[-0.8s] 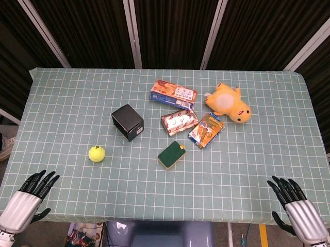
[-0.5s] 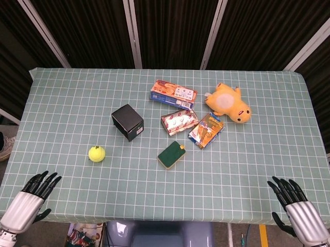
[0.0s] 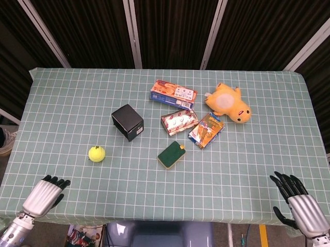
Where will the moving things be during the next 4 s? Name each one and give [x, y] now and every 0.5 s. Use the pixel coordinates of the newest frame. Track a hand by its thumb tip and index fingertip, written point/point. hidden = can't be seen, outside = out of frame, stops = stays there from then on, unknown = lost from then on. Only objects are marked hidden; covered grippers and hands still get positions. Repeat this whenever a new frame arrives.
yellow tennis ball: [97, 154] [97, 154] [97, 154] [104, 147] [109, 143] [114, 140] [121, 132] [123, 127] hidden
left robot hand: [63, 195]/[69, 182] [72, 185]/[79, 173] [81, 174]/[89, 165] [91, 167]/[97, 158] [97, 161]/[105, 152] [102, 155]/[108, 147] [111, 148]/[119, 140] [114, 144]/[122, 135] [114, 144]/[124, 132]
right robot hand: [274, 207]/[270, 176] [279, 201]/[276, 170] [283, 196]/[282, 165] [287, 193]/[287, 162] [290, 192]/[291, 161] [294, 190]/[296, 160] [296, 189]/[300, 158] stops

